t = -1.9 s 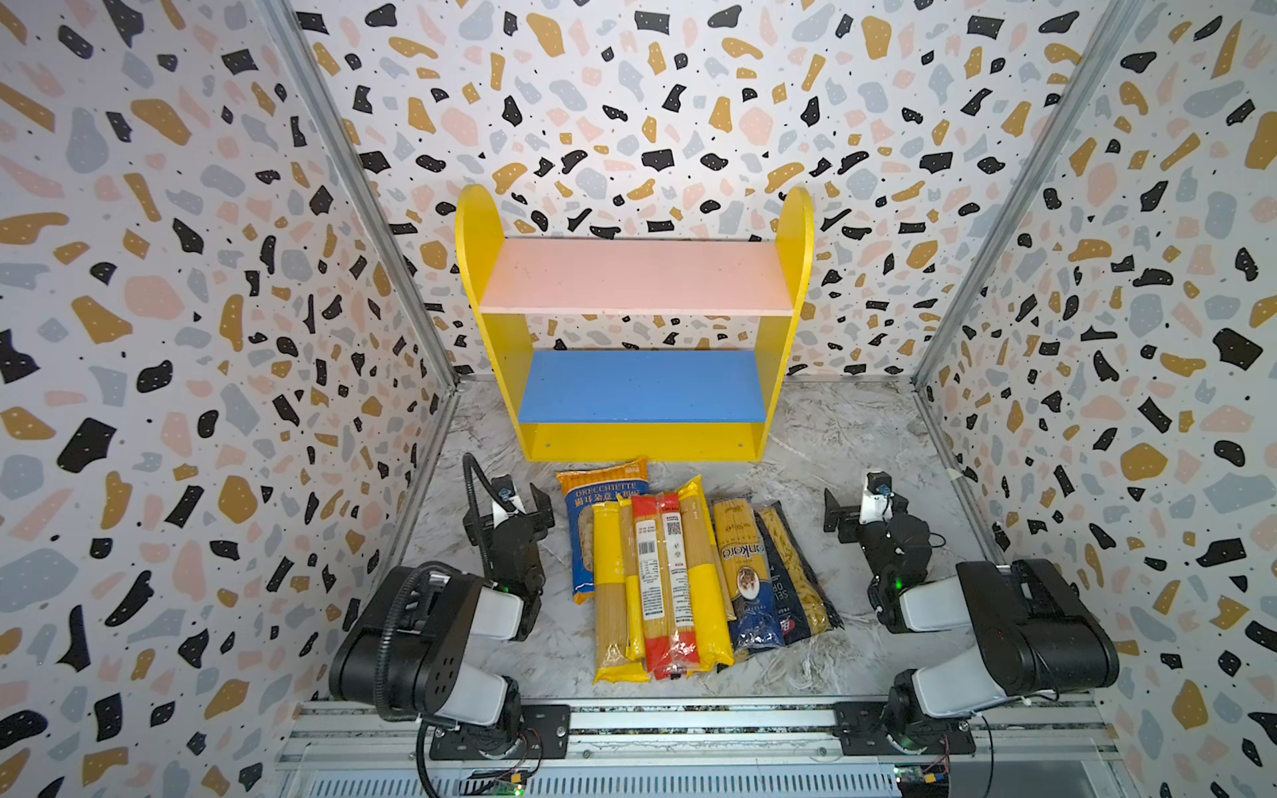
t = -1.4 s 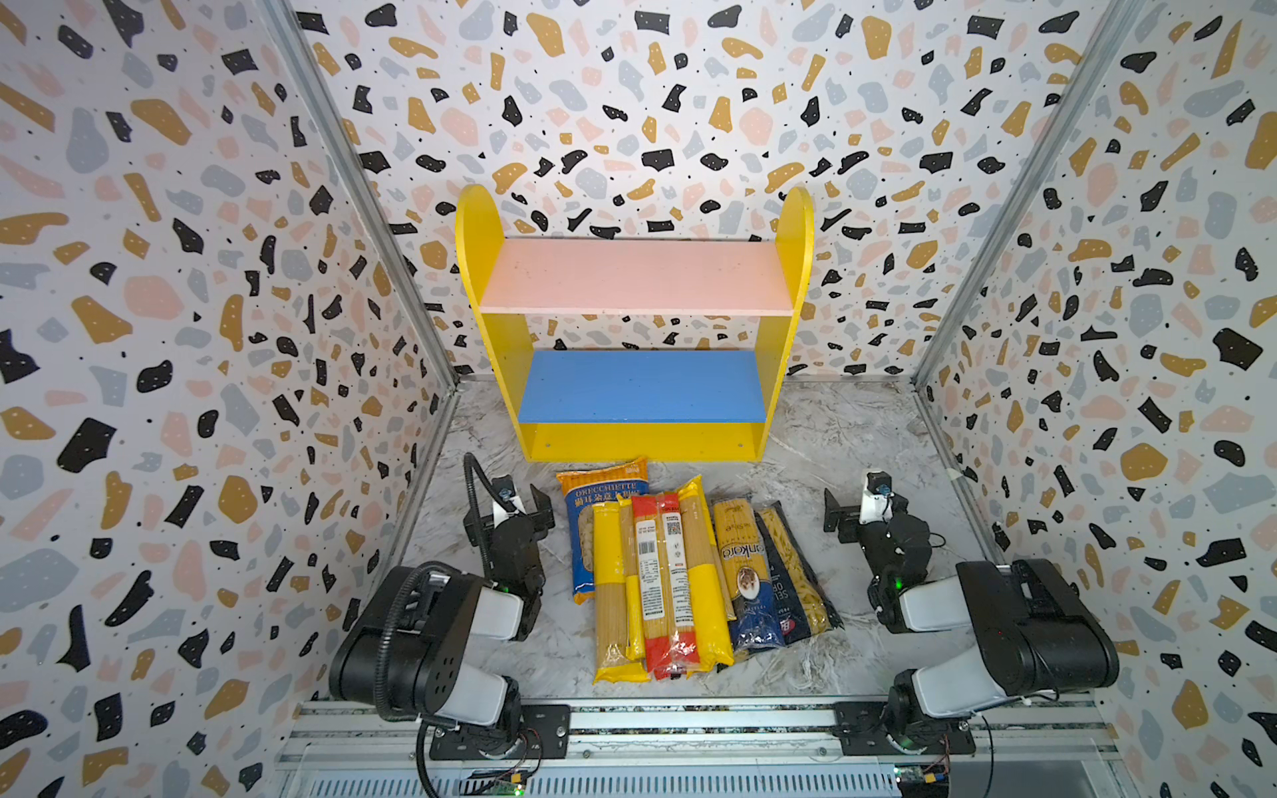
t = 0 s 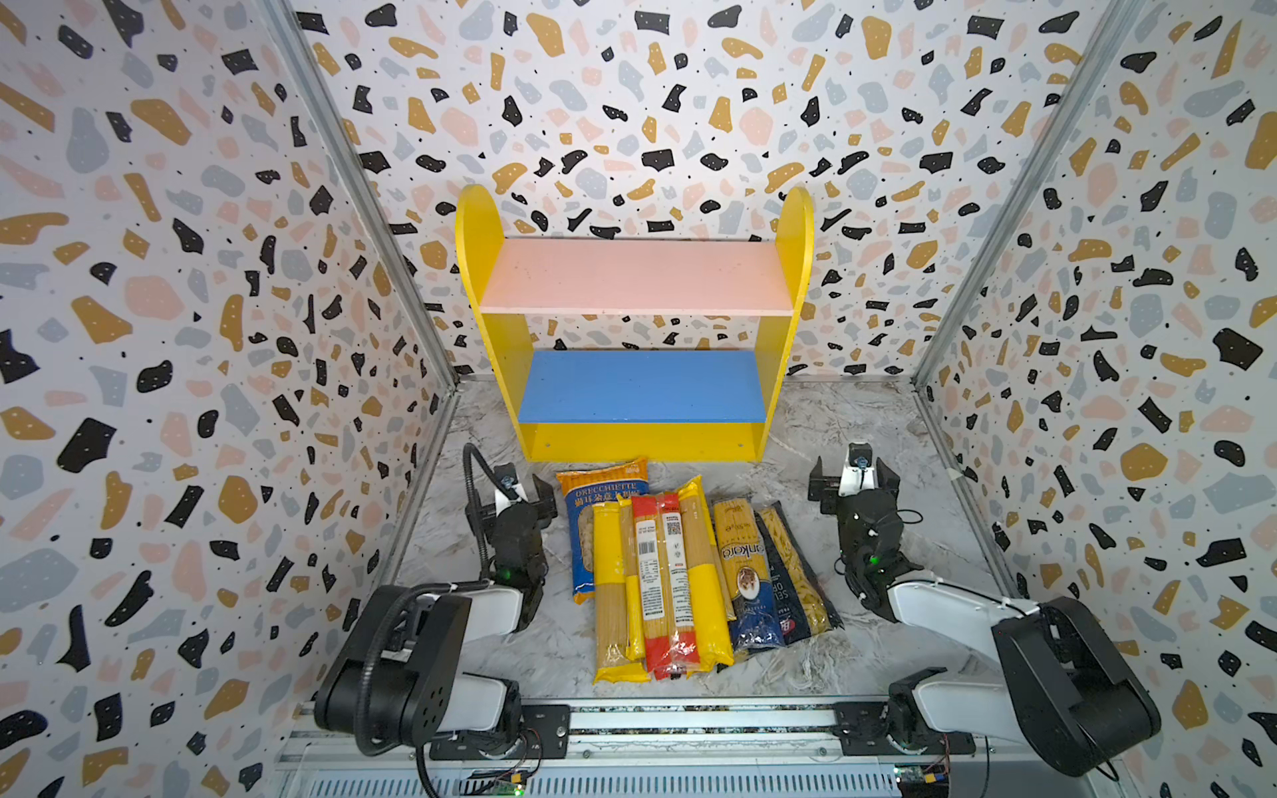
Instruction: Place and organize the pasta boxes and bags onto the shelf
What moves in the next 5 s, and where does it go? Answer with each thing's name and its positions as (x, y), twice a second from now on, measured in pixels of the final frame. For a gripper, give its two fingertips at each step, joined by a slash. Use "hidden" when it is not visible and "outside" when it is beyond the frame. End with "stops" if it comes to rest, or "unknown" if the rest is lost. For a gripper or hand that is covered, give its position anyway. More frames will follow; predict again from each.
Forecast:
blue and gold spaghetti bag: (746, 573) (746, 573) (746, 573) (746, 573) (746, 573) (746, 573) (755, 569) (765, 566) (767, 565) (756, 549) (727, 511)
robot's left gripper: (479, 491)/(532, 478) (478, 483)/(534, 465) (536, 450)/(595, 436) (562, 496)/(617, 488) (573, 520)/(626, 515) stops
robot's right gripper: (823, 459)/(878, 461) (828, 455)/(884, 463) (780, 466)/(834, 468) (753, 537)/(799, 530) (740, 593)/(783, 583) (728, 601)/(768, 591) (737, 597)/(761, 594) (759, 585)/(780, 585) (755, 587)/(773, 588) (749, 571)/(764, 574) (720, 529)/(733, 532)

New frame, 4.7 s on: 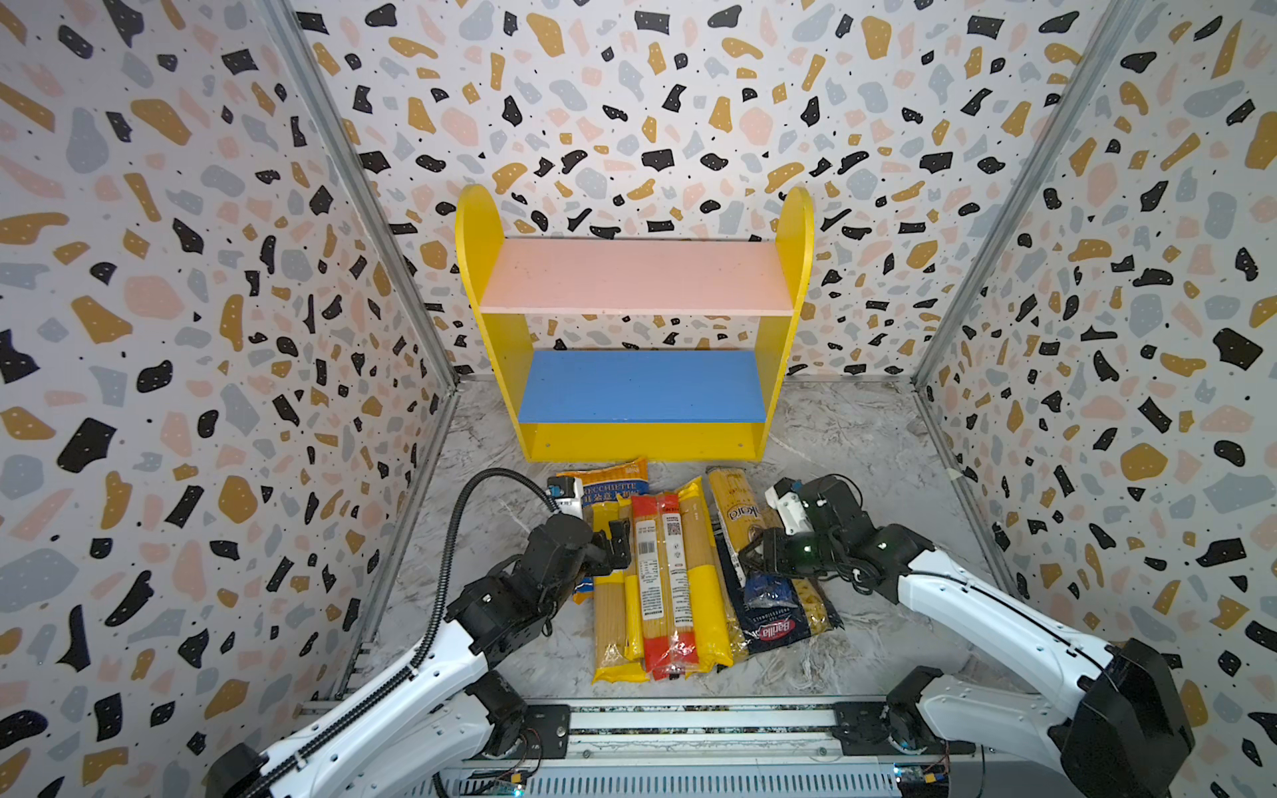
blue and gold spaghetti bag: (750, 539) (712, 493) (676, 446) (629, 403) (590, 383) (589, 383) (590, 383) (576, 393) stops
robot's left gripper: (573, 526)/(627, 523) (560, 526)/(614, 519) (552, 524)/(607, 515) (540, 530)/(594, 516) (528, 543)/(580, 525) (525, 544)/(577, 526) (525, 544)/(578, 526) (522, 545)/(574, 526) (517, 548)/(569, 528) (492, 538)/(547, 516) (478, 527)/(537, 503)
robot's right gripper: (740, 556)/(754, 559) (706, 514)/(719, 517) (673, 468)/(684, 471) (617, 425)/(628, 430) (576, 396)/(585, 401) (577, 396)/(587, 401) (579, 395)/(589, 401) (578, 391)/(592, 400) (575, 385)/(588, 394) (583, 391)/(602, 396) (586, 396)/(607, 399)

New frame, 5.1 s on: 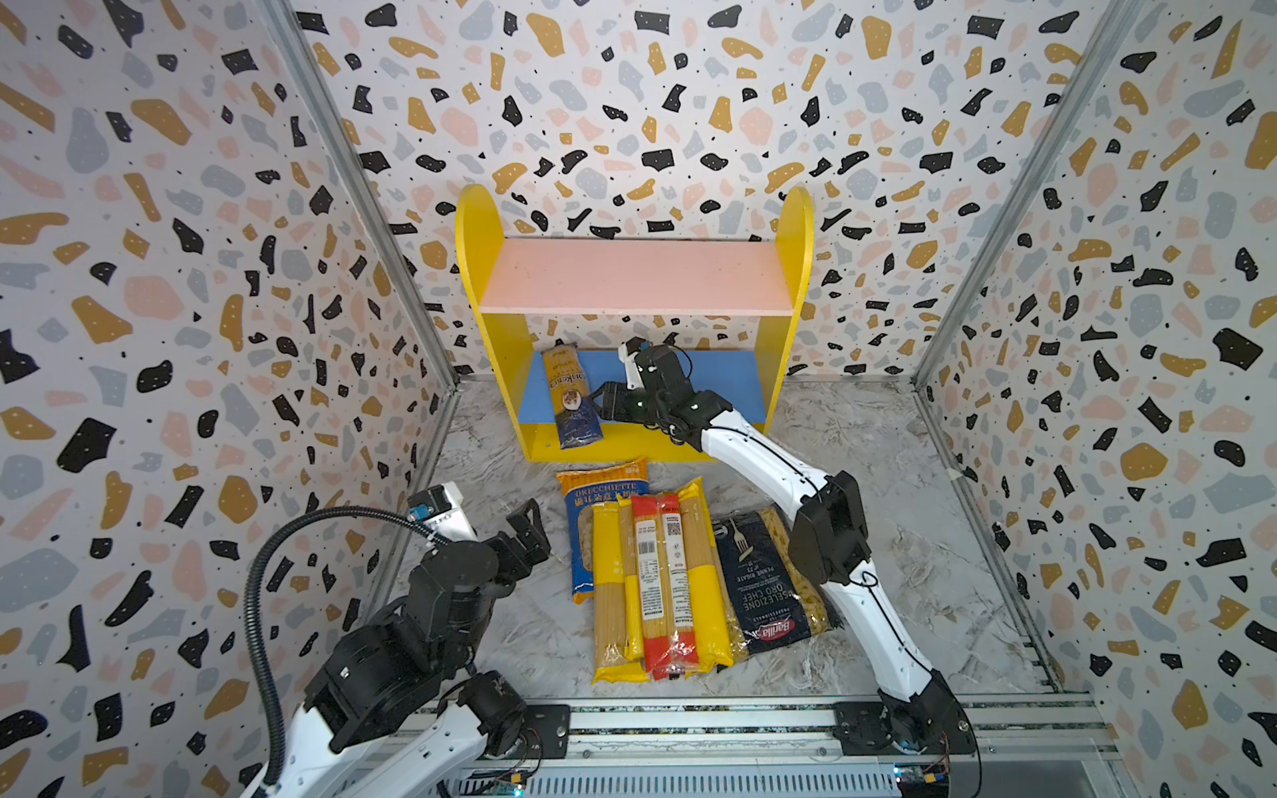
robot's left gripper: (478, 527)/(537, 503) (476, 532)/(535, 507) (467, 537)/(527, 512) (465, 539)/(525, 514) (461, 544)/(520, 519) (459, 545)/(518, 520) (482, 538)/(540, 515) (540, 554)/(592, 535) (604, 582)/(656, 576) (639, 606)/(693, 610) (649, 605)/(699, 607)
robot's right gripper: (586, 400)/(608, 402) (573, 421)/(594, 424) (566, 419)/(579, 422) (559, 417)/(570, 420) (550, 417)/(561, 421) (548, 417)/(570, 423) (571, 412)/(598, 416) (634, 448)/(673, 446) (712, 496)/(756, 489) (745, 514)/(790, 509) (746, 529)/(789, 522)

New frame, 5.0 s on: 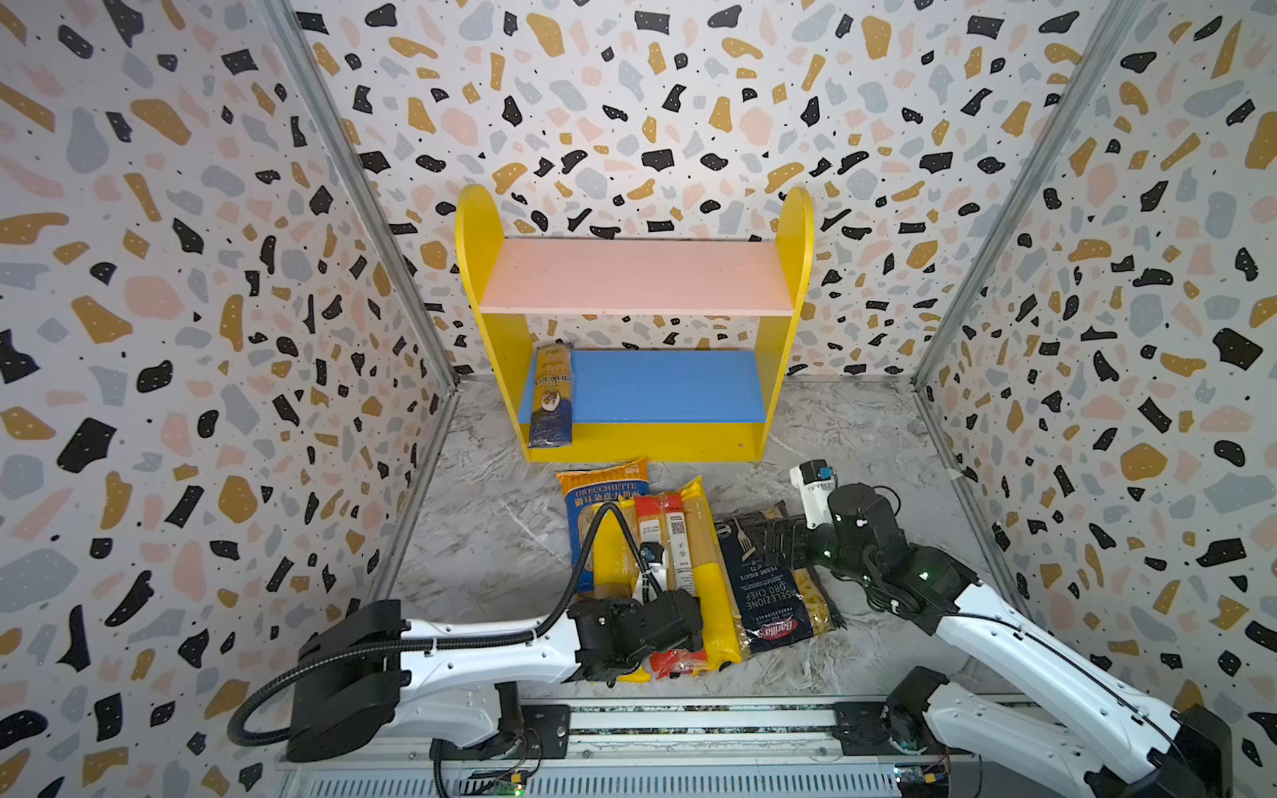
red spaghetti bag: (668, 583) (686, 577) (664, 573) (658, 531) (641, 486) (621, 440) (598, 413) (595, 398) stops
robot's left gripper: (649, 605)/(699, 607) (676, 598)/(699, 599) (655, 597)/(668, 598) (646, 564)/(661, 566) (629, 509)/(643, 510) (608, 457)/(622, 458) (590, 435)/(604, 436) (589, 409)/(601, 410) (584, 404)/(596, 405) (582, 397)/(594, 398) (570, 392)/(602, 393)
robot's right gripper: (746, 529)/(789, 522) (748, 532)/(792, 525) (747, 532)/(790, 525) (747, 531)/(789, 524) (756, 517)/(797, 511) (764, 506)/(803, 503) (765, 503)/(802, 501) (765, 499)/(801, 499) stops

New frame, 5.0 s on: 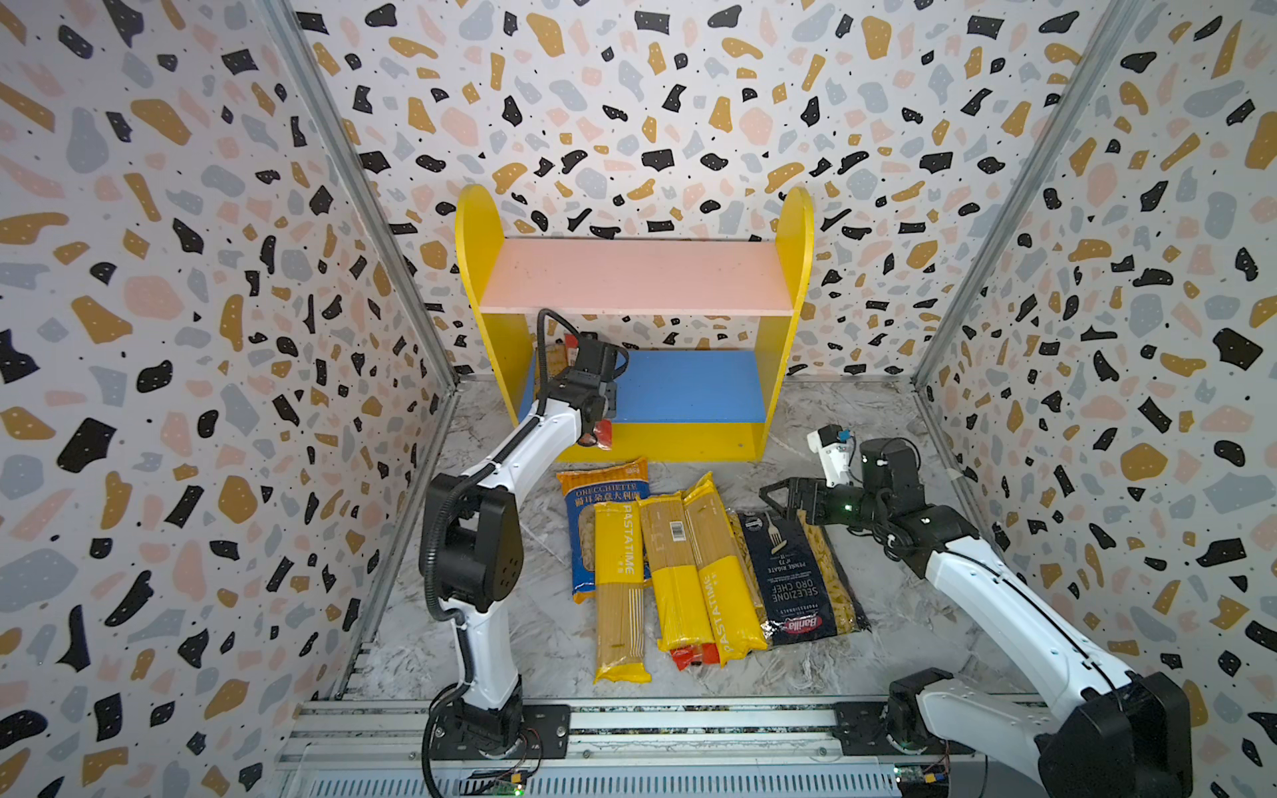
robot's left gripper: (570, 392)/(602, 393) (569, 392)/(606, 393) (555, 406)/(602, 402) (583, 483)/(635, 483) (600, 581)/(647, 583) (584, 617)/(632, 612) (601, 625)/(647, 620) (609, 622)/(651, 618) (629, 617)/(657, 617) (650, 609)/(662, 608) (631, 622)/(643, 623)
robot's right gripper: (761, 492)/(796, 493) (761, 492)/(796, 492) (766, 493)/(800, 493) (755, 511)/(792, 506) (729, 549)/(768, 536) (735, 575)/(774, 560) stops

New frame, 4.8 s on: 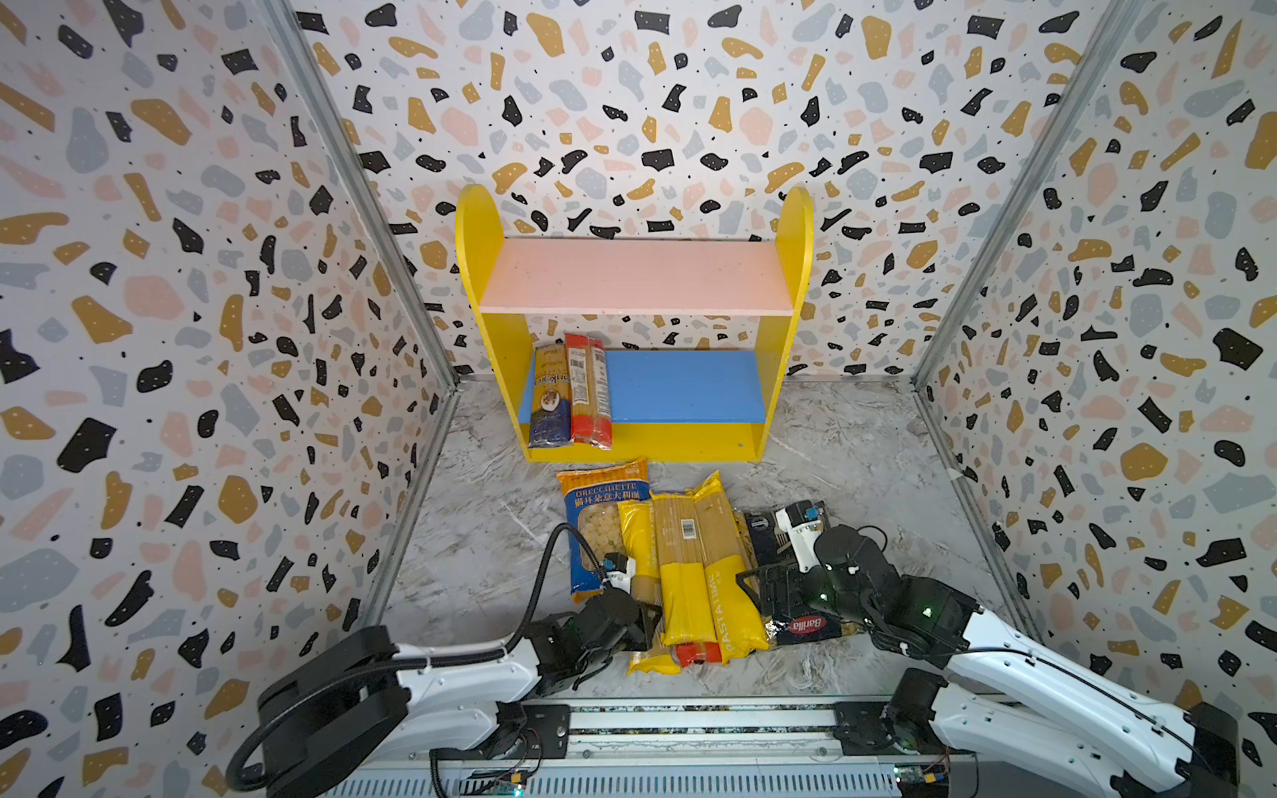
yellow spaghetti bag: (645, 585) (625, 589) (636, 551) (636, 498) (635, 445) (634, 402) stops
robot's left gripper: (649, 612)/(660, 612) (625, 614)/(637, 614) (636, 576)/(649, 577) (637, 503)/(650, 504) (643, 446)/(655, 446) (636, 417)/(647, 417) (622, 408)/(633, 407) (622, 387)/(645, 386) (609, 395)/(644, 392) (590, 421)/(630, 417) (602, 508)/(642, 506)
robot's right gripper: (738, 579)/(781, 566) (736, 578)/(777, 564) (732, 566)/(773, 550) (737, 517)/(777, 505) (750, 499)/(788, 492) (762, 490)/(799, 487) (759, 490)/(795, 488) (759, 490)/(794, 488) (760, 489)/(795, 488) (764, 492)/(799, 490) (748, 527)/(783, 520)

